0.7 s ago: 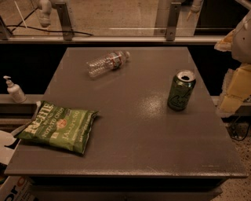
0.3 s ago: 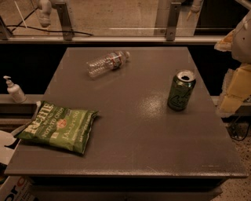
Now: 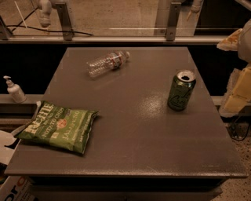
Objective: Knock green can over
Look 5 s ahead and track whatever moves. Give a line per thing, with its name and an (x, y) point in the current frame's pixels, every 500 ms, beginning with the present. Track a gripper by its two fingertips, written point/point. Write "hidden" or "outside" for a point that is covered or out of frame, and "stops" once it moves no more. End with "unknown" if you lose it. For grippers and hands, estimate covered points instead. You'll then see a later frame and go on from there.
green soda can: (182, 91) (182, 91) (182, 91) (182, 91) (182, 91) (182, 91) (180, 89) (176, 86) (168, 85) (158, 87) (156, 96)
robot gripper: (223, 114)/(218, 46) (225, 111)/(221, 48) (223, 112)/(222, 56) (213, 117)/(216, 70) (196, 119)/(201, 82) (180, 115)/(186, 80) (170, 107)/(175, 77) (163, 101)/(166, 74) (156, 102)/(158, 73) (147, 107)/(146, 77) (150, 116)/(143, 85)

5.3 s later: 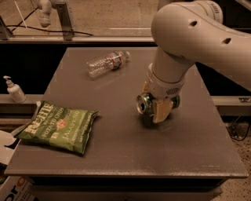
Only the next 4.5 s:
green soda can: (158, 102) (163, 102) (166, 101) (164, 101) (161, 106) stops
robot gripper: (156, 121)/(146, 90) (163, 120)/(153, 90) (168, 119)/(157, 90) (171, 121)/(154, 88) (179, 129)/(147, 85) (180, 128)/(150, 82) (186, 123)/(160, 79) (194, 118)/(173, 76) (204, 117)/(187, 76) (213, 117)/(197, 77)

